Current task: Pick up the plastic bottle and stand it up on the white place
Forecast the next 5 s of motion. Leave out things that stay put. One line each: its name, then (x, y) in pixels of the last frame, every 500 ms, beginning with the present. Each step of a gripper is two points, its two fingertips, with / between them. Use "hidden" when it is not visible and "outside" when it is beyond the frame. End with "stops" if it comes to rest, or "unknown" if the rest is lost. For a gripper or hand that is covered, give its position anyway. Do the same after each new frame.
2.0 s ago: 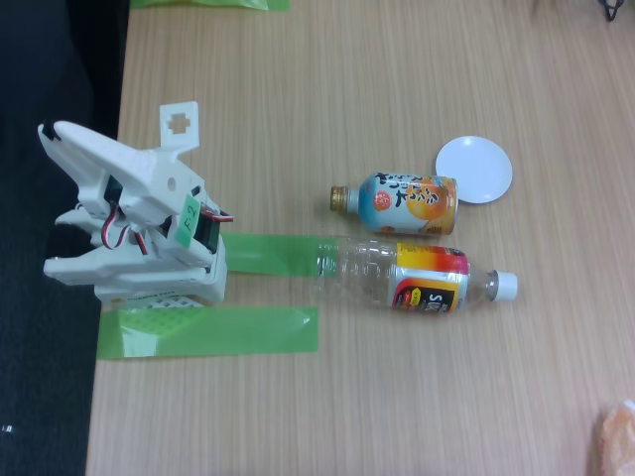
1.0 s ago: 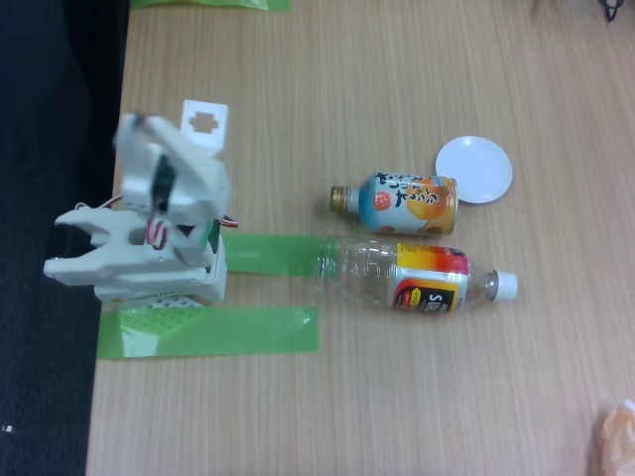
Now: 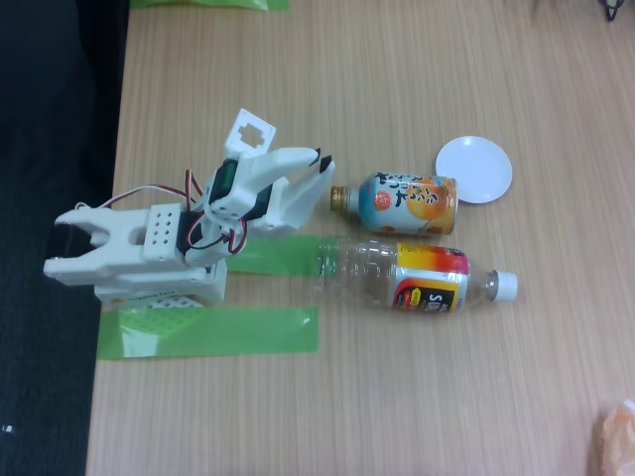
gripper: (325, 157)/(320, 153) (344, 152)/(340, 147) (269, 145)/(262, 133) (269, 143)/(249, 98) (312, 104)/(296, 51) (369, 114)/(364, 62) (369, 116)/(365, 62) (396, 127)/(398, 73) (459, 155)/(469, 103) (542, 179)/(552, 129) (559, 278)/(579, 232)

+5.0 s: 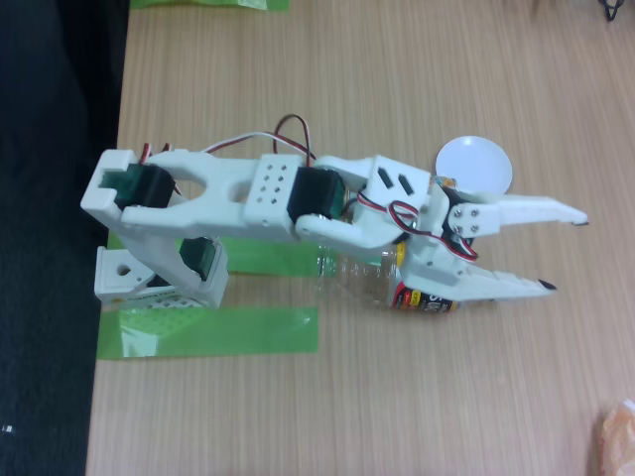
gripper: (559, 278)/(579, 232) (592, 287)/(606, 240) (589, 300)/(600, 257) (528, 306)/(537, 261) (513, 289)/(518, 231) (521, 294)/(524, 243) (518, 303)/(522, 254) (505, 310)/(510, 263) stops

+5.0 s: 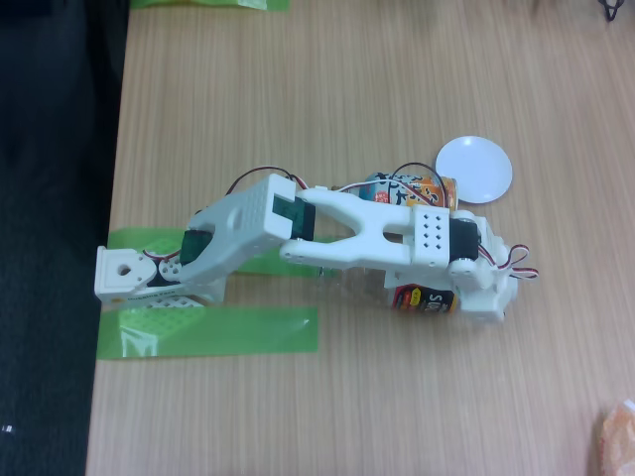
clear plastic bottle with white cap: (413, 276) (413, 276) (413, 276) (413, 277) (412, 279) (410, 282) (410, 282) (410, 282) (409, 282) (406, 296) (406, 299)
gripper: (502, 312)/(506, 265) (521, 319)/(526, 272) (508, 330)/(515, 283) (508, 330)/(515, 283) (508, 330)/(513, 296) (508, 330)/(513, 296) (508, 330)/(513, 296) (508, 330)/(513, 296) (508, 330)/(513, 296) (508, 330)/(511, 307) (508, 330)/(511, 308)

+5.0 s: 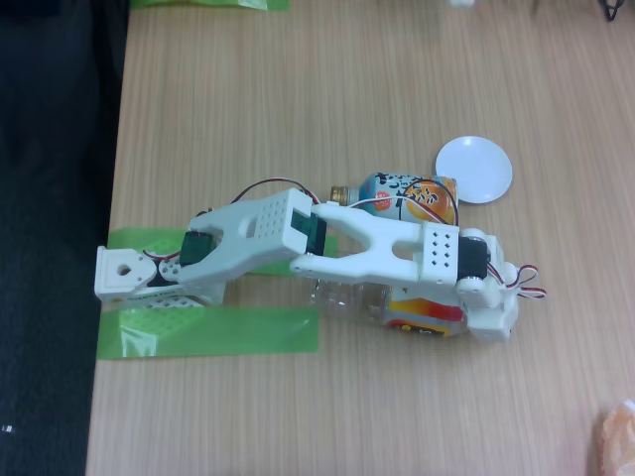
clear plastic bottle with white cap: (406, 299) (406, 302) (421, 293) (423, 296) (418, 311) (411, 333) (408, 340) (419, 343) (436, 348) (465, 346) (486, 348)
gripper: (508, 330)/(511, 308) (508, 330)/(511, 312) (538, 322)/(541, 301) (559, 316)/(561, 293) (533, 343)/(537, 318) (511, 377)/(519, 347) (511, 381)/(518, 358) (511, 381)/(517, 363) (549, 379)/(554, 360) (606, 355)/(610, 333) (564, 324)/(573, 301)

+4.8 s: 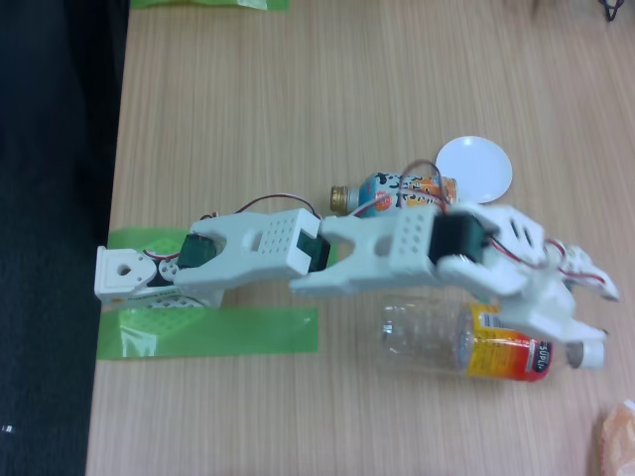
clear plastic bottle with white cap: (488, 342) (484, 354) (479, 366) (479, 365) (478, 364) (478, 365) (477, 354) (476, 344) (474, 347) (472, 349) (465, 350)
gripper: (607, 332)/(614, 309) (565, 322)/(578, 290) (570, 379)/(589, 330) (545, 405)/(566, 360) (517, 403)/(538, 360) (491, 396)/(512, 355) (498, 392)/(518, 350) (554, 371)/(569, 326) (557, 373)/(572, 328) (545, 379)/(560, 336) (543, 380)/(559, 337)

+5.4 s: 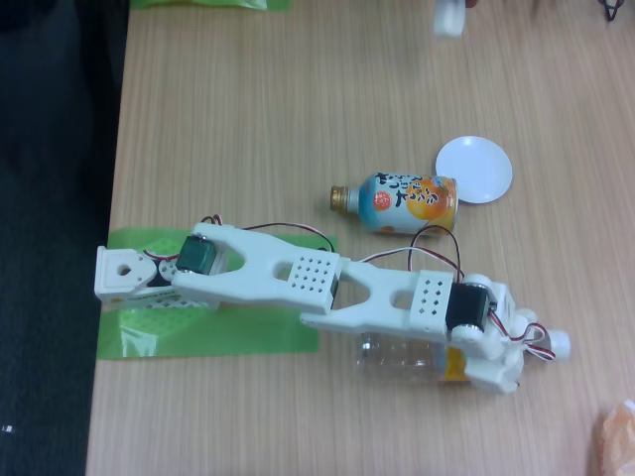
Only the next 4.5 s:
clear plastic bottle with white cap: (459, 350) (437, 364) (433, 363) (429, 356) stops
gripper: (515, 383)/(531, 341) (486, 387)/(500, 345) (520, 393)/(533, 349) (545, 385)/(547, 338) (534, 373)/(532, 328) (526, 374)/(525, 334) (525, 374)/(524, 345) (525, 374)/(524, 346) (525, 374)/(523, 339) (517, 376)/(516, 336)

